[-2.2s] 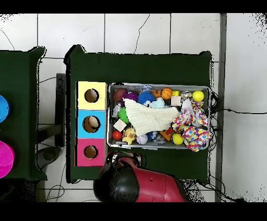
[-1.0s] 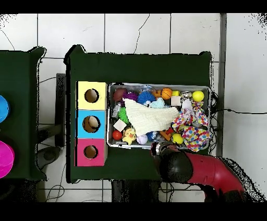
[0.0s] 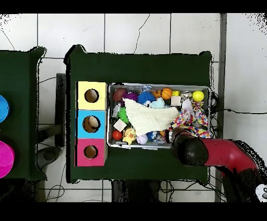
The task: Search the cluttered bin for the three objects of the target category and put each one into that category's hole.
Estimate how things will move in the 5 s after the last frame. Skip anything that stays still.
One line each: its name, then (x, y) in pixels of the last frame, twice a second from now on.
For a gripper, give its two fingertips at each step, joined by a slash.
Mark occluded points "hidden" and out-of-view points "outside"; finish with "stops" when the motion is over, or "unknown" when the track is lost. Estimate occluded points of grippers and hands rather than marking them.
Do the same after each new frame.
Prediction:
gripper: (170, 129)/(179, 128) (172, 125)/(181, 123) (177, 125)/(185, 123) (177, 124)/(185, 122) (176, 127)/(183, 125) (176, 121)/(184, 119) (175, 111)/(183, 110) (172, 111)/(179, 110) (171, 111)/(179, 110) (172, 112)/(179, 110) (176, 111)/(183, 108)

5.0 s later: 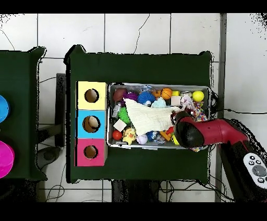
cream textured cloth: (151, 117) (156, 116) (159, 116) (159, 116) (155, 116) (151, 116) (147, 116) (143, 117) (141, 119) (137, 118) (132, 116)
white floral cloth: (188, 108) (193, 109) (194, 109) (194, 109) (189, 106) (176, 103) (164, 102) (155, 107) (146, 115) (138, 116) (131, 110)
light blue cloth: (161, 109) (165, 109) (167, 110) (167, 110) (166, 110) stops
gripper: (176, 111)/(183, 108) (185, 111)/(193, 109) (188, 112)/(195, 111) (191, 111)/(191, 111) (184, 109)/(184, 109) (170, 107)/(170, 107) (159, 106)/(159, 106) (149, 113)/(149, 113) (141, 121)/(141, 121) (129, 121)/(129, 121) (123, 115)/(123, 115)

